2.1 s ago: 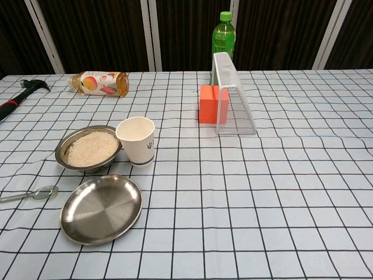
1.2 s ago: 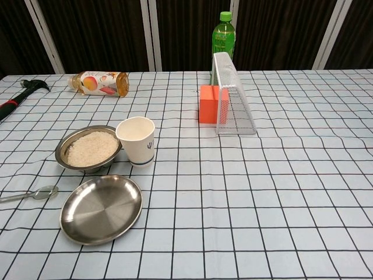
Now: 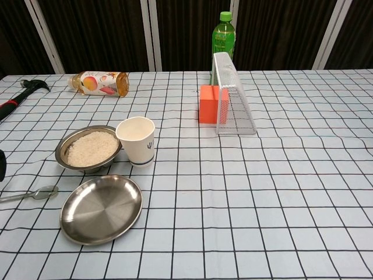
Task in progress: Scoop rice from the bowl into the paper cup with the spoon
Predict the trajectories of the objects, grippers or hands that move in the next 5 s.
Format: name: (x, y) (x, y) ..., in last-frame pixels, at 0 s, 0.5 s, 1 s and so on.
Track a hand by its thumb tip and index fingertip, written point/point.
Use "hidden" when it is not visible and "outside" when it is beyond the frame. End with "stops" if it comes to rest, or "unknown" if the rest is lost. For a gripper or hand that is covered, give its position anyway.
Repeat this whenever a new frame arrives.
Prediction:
clear plastic spoon: (30, 195) (30, 195) (30, 195) (30, 195) (28, 197) (26, 187) (14, 123) (27, 97) (47, 115) (62, 126) (74, 132)
silver robot hand: (0, 195)/(1, 180) (2, 201)/(9, 189) (3, 204)/(9, 194) (1, 204)/(6, 195) (2, 203)/(6, 196) (2, 198)/(6, 193) outside (6, 80)/(11, 78) (25, 101)/(31, 98) (43, 112)/(48, 109) (58, 117)/(63, 115)

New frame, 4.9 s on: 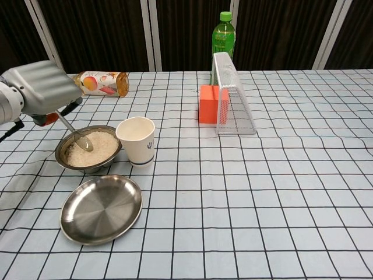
clear plastic spoon: (73, 131) (75, 135) (73, 137) (75, 143) (75, 145) (74, 146) (77, 146) (81, 144) (83, 140) (86, 136) (72, 123)
silver robot hand: (57, 116)/(62, 114) (60, 120)/(65, 118) (59, 123)/(64, 121) (61, 133)/(66, 131) (60, 137)/(65, 134) (57, 139)/(61, 137) (59, 141)/(63, 139) (64, 137)/(69, 134) (65, 133)/(69, 129) (66, 130)/(70, 126) (52, 119)/(55, 115)

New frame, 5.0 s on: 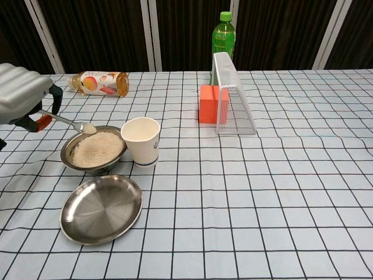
clear plastic spoon: (71, 123) (79, 106) (104, 106) (122, 107) (130, 104) (125, 105) (127, 106) (128, 110) (125, 103) (116, 106) (88, 147)
silver robot hand: (51, 118)/(54, 114) (58, 99)/(62, 95) (84, 97)/(88, 93) (103, 94)/(106, 92) (114, 87)/(119, 84) (112, 88)/(117, 85) (120, 92)/(126, 89) (121, 96)/(128, 93) (113, 86)/(120, 82) (98, 91)/(104, 87) (66, 136)/(72, 132)

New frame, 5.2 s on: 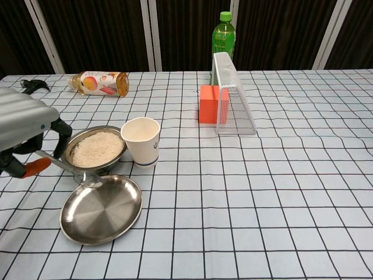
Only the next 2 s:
clear plastic spoon: (72, 170) (78, 194) (102, 208) (105, 206) (105, 206)
silver robot hand: (50, 161)/(57, 157) (56, 184)/(62, 180) (73, 202)/(79, 190) (76, 202)/(90, 172) outside

